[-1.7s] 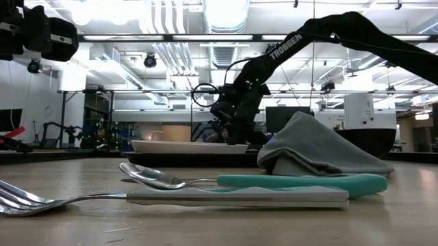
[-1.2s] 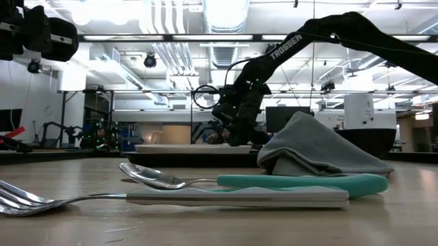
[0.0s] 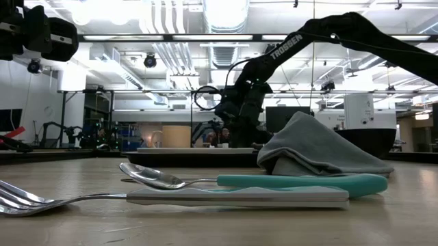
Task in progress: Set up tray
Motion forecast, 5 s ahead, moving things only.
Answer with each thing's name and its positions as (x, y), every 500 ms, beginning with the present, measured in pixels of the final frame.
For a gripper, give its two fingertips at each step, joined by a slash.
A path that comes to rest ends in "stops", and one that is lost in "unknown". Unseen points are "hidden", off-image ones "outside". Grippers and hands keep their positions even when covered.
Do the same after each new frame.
dark bowl: (363, 144) (363, 144) (363, 144) (363, 144) (363, 144) (363, 144) (363, 144) (362, 144) (356, 142) (342, 136) (299, 117)
robot's right gripper: (233, 150)/(238, 154) (240, 131)/(244, 135) (248, 120)/(253, 121) (270, 113)/(275, 113) (298, 116)/(302, 117) (327, 123)/(332, 123) (335, 134)/(340, 134) (339, 141)/(342, 141) (339, 140)/(340, 140) (325, 129)/(325, 129) (300, 109)/(300, 109)

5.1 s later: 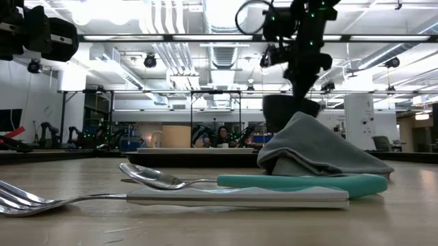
dark bowl: (291, 113) (254, 115) (235, 120) (217, 125) (198, 131) (195, 131) (197, 132) (199, 135) (198, 135) stops
robot's right gripper: (294, 106)/(294, 106) (263, 108)/(263, 108) (231, 117)/(231, 117) (214, 123)/(214, 123) (213, 125)/(213, 125) (207, 126)/(207, 126) (208, 126)/(208, 126) (211, 131)/(211, 131) (210, 131)/(210, 130) (212, 130)/(210, 129) (207, 125)/(207, 124)

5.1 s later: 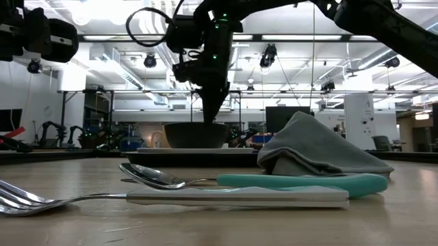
robot's right gripper: (207, 125)/(208, 125) (174, 110)/(173, 111) (271, 44)/(262, 51) (250, 66)/(252, 66) (308, 35)/(305, 39) (333, 32)/(328, 35) (330, 1)/(326, 6) (316, 6)/(312, 12) (320, 61)/(318, 68) (329, 95)/(327, 101) (326, 129)/(324, 134)

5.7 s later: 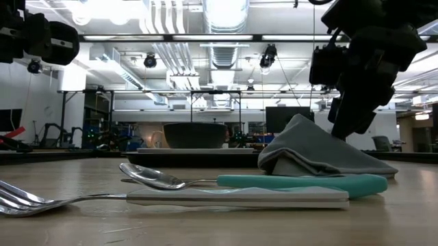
grey cloth napkin: (318, 152) (318, 152) (314, 148) (296, 114) (282, 101) (273, 118) (280, 133) (300, 137) (306, 145) (303, 152) (303, 152)
robot's right gripper: (334, 137)/(333, 141) (333, 139)/(329, 148) (328, 153)/(328, 154) (292, 75)/(292, 75) (281, 63)/(281, 63) (266, 87)/(266, 87) (270, 114)/(270, 114) (302, 120)/(302, 120) (310, 138)/(313, 142) (325, 141)/(330, 144) (304, 132)/(305, 134)

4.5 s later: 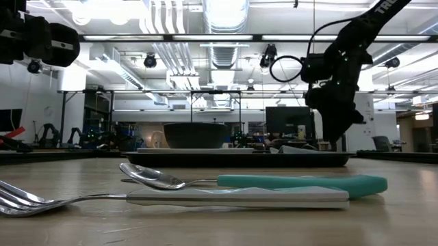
robot's right gripper: (325, 141)/(330, 144) (304, 132)/(305, 134) (289, 128)/(290, 129) (291, 138)/(292, 138) (296, 157)/(297, 157) (293, 160)/(293, 161) (287, 122)/(288, 125) (277, 112)/(278, 117) (265, 78)/(265, 86) (244, 90)/(243, 98) (219, 119)/(219, 127)

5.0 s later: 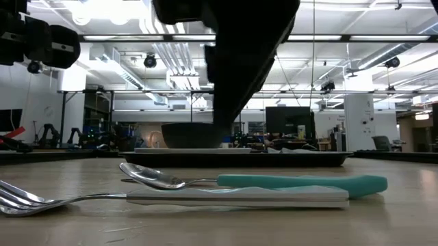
fork with white handle: (174, 198) (174, 198) (174, 198) (174, 198) (174, 198) (182, 177) (192, 150) (207, 130) (245, 134) (282, 137) (283, 140)
robot's right gripper: (219, 119)/(219, 127) (176, 113)/(180, 122) (166, 101)/(170, 113) (189, 149)/(189, 154) (200, 203)/(199, 202) (179, 186)/(179, 186) (163, 116)/(163, 116) (219, 125)/(219, 125) (263, 114)/(263, 114) (292, 135)/(292, 135) (285, 144)/(285, 144)

